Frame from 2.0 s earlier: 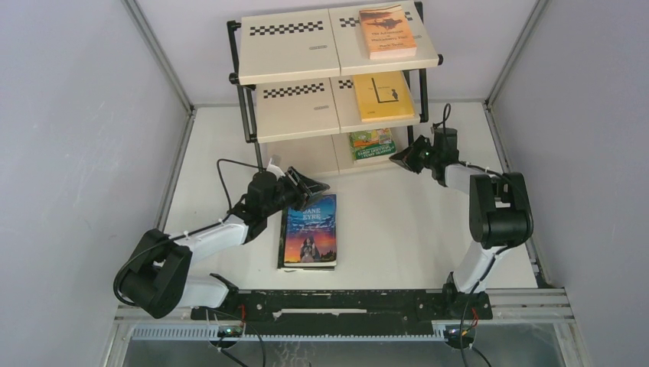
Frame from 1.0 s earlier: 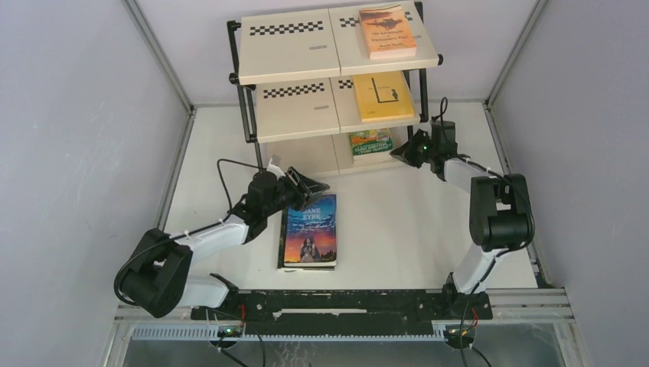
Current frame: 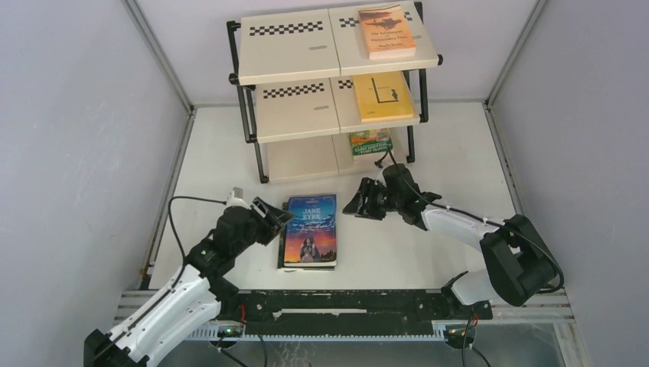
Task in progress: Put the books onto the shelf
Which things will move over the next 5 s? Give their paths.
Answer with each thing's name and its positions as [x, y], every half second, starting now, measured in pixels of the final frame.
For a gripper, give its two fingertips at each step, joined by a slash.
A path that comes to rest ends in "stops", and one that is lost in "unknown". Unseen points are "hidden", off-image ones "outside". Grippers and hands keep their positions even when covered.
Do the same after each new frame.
blue Jane Eyre book: [310, 230] [308, 230] [306, 230] [303, 230] [304, 229] [304, 228] [304, 226] [305, 217] [305, 208] [306, 200] [309, 199]
robot's left gripper: [283, 225]/[293, 214] [277, 243]/[288, 232] [282, 244]/[292, 234] [282, 245]/[293, 236] [283, 241]/[292, 233] [289, 233]/[293, 228] [291, 230]/[293, 226] [286, 218]/[287, 214] [290, 206]/[291, 202] [294, 207]/[295, 202] [299, 207]/[300, 203]
robot's right gripper: [344, 211]/[355, 214] [328, 227]/[339, 229] [322, 230]/[333, 233] [317, 229]/[327, 233] [313, 228]/[323, 232] [312, 232]/[321, 236] [317, 227]/[327, 232] [332, 211]/[345, 220] [337, 215]/[345, 229] stops

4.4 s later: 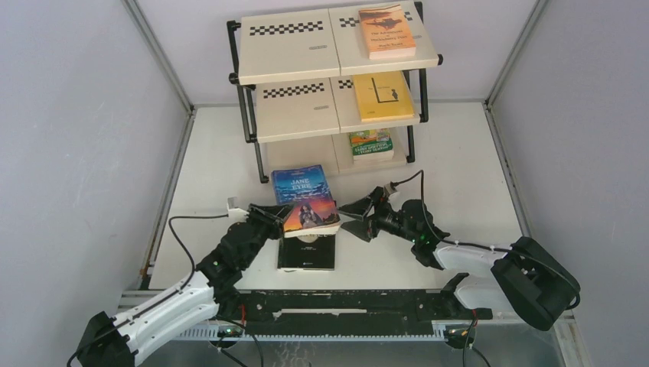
blue Jane Eyre book: [305, 200] [308, 199] [312, 198] [314, 198] [314, 198] [315, 199] [316, 200] [318, 200] [321, 197] [331, 191] [348, 194]
robot's left gripper: [294, 206]/[294, 202] [299, 208]/[299, 203] [302, 205]/[303, 201] [304, 205]/[305, 200] [304, 204]/[305, 200] [305, 205]/[305, 200] [306, 206]/[307, 201] [308, 206]/[309, 202] [310, 206]/[311, 201] [314, 207]/[316, 202] [319, 202]/[321, 194]
robot's right gripper: [337, 209]/[341, 224] [337, 213]/[340, 228] [338, 216]/[342, 231] [336, 217]/[340, 232] [336, 219]/[340, 233] [334, 221]/[339, 235] [325, 221]/[327, 236] [326, 221]/[326, 227] [329, 218]/[330, 223] [336, 214]/[337, 218] [353, 207]/[354, 211]

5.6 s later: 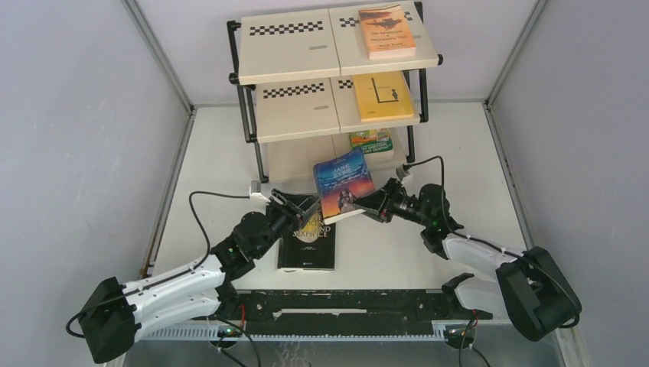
blue Jane Eyre book: [346, 185] [355, 175] [361, 158] [367, 142] [370, 135] [372, 132] stops
robot's right gripper: [352, 201]/[353, 204] [360, 190]/[361, 193] [364, 170]/[365, 173] [373, 158]/[372, 161] [377, 150]/[376, 154] [378, 145]/[377, 149] [381, 141]/[381, 145] [383, 145]/[383, 149] [383, 144]/[384, 150] [383, 143]/[384, 150] [385, 146]/[387, 154]

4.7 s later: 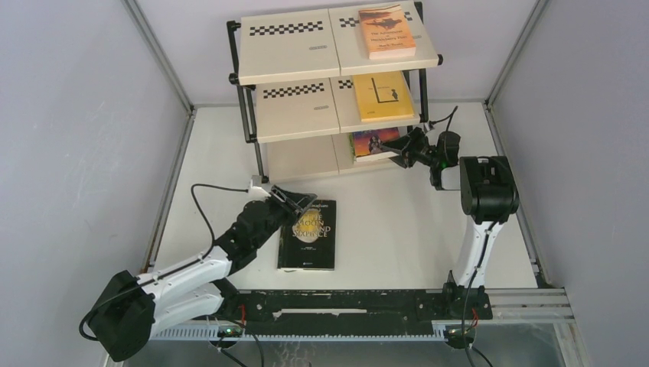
robot's left gripper: [310, 201]/[314, 194] [311, 199]/[314, 193] [311, 200]/[314, 194] [309, 202]/[313, 196] [311, 205]/[314, 199] [312, 205]/[315, 200] [313, 205]/[317, 199] [306, 213]/[311, 204] [294, 230]/[303, 220] [283, 242]/[294, 230] [281, 242]/[293, 230]
robot's right gripper: [384, 143]/[385, 151] [387, 151]/[390, 159] [393, 153]/[396, 162] [403, 157]/[404, 160] [404, 155]/[404, 156] [398, 152]/[399, 152] [397, 151]/[397, 152] [395, 155]/[401, 162] [362, 203]/[372, 207] [347, 220]/[357, 224] [331, 233]/[341, 237]

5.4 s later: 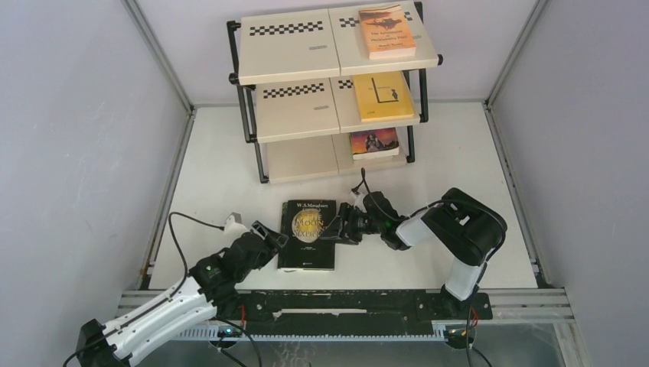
robot's right gripper: [320, 236]/[329, 240] [319, 236]/[326, 239] [323, 234]/[329, 236] [323, 230]/[330, 232] [321, 228]/[329, 230] [322, 226]/[328, 228] [332, 225]/[333, 226] [331, 226]/[332, 226] [327, 223]/[328, 223] stops

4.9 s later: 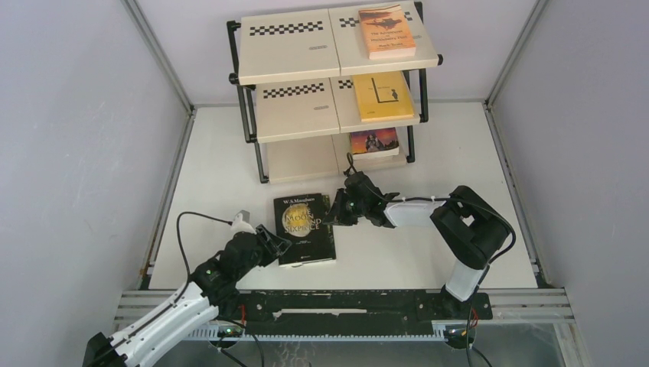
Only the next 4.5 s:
black Moon and Sixpence book: [301, 228] [301, 225] [303, 221] [304, 220] [304, 218] [308, 209] [317, 197] [323, 196] [330, 195] [338, 194]
robot's left gripper: [282, 247]/[289, 242] [282, 245]/[288, 240] [290, 226]/[295, 222] [294, 226]/[296, 224] [290, 225]/[292, 223] [296, 217]/[297, 215] [306, 206]/[307, 204] [310, 205]/[312, 203] [318, 204]/[319, 202] [326, 202]/[326, 200]
robot's right gripper: [324, 222]/[324, 223] [323, 222]/[323, 222] [320, 226]/[321, 226] [323, 223]/[323, 224] [329, 210]/[337, 212] [345, 215]/[355, 220] [352, 211]/[359, 217] [361, 212]/[365, 219] [363, 214]/[367, 221] [364, 217]/[367, 224]

